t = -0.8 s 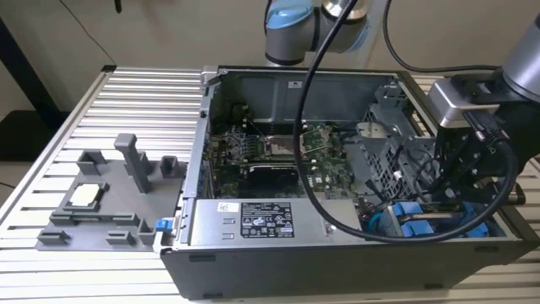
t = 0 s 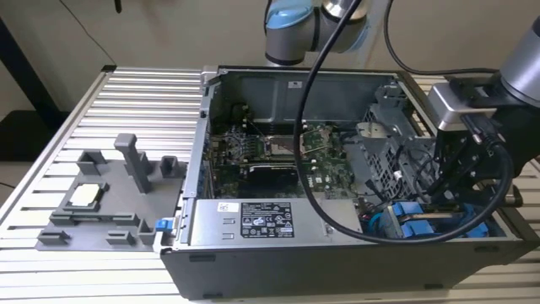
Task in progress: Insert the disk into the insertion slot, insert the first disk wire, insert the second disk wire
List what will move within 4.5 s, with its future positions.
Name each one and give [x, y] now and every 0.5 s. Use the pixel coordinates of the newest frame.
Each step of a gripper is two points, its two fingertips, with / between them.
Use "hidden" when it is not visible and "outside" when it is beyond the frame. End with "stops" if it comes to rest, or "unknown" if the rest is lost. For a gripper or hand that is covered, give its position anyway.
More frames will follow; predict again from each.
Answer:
gripper: [435, 194]/[437, 198] [435, 195]/[437, 198] [436, 195]/[438, 199] [435, 197]/[437, 200] [434, 198]/[436, 202] [433, 199]/[435, 203] [432, 196]/[437, 205] [439, 188]/[444, 197] [444, 182]/[449, 191] [446, 180]/[451, 189]

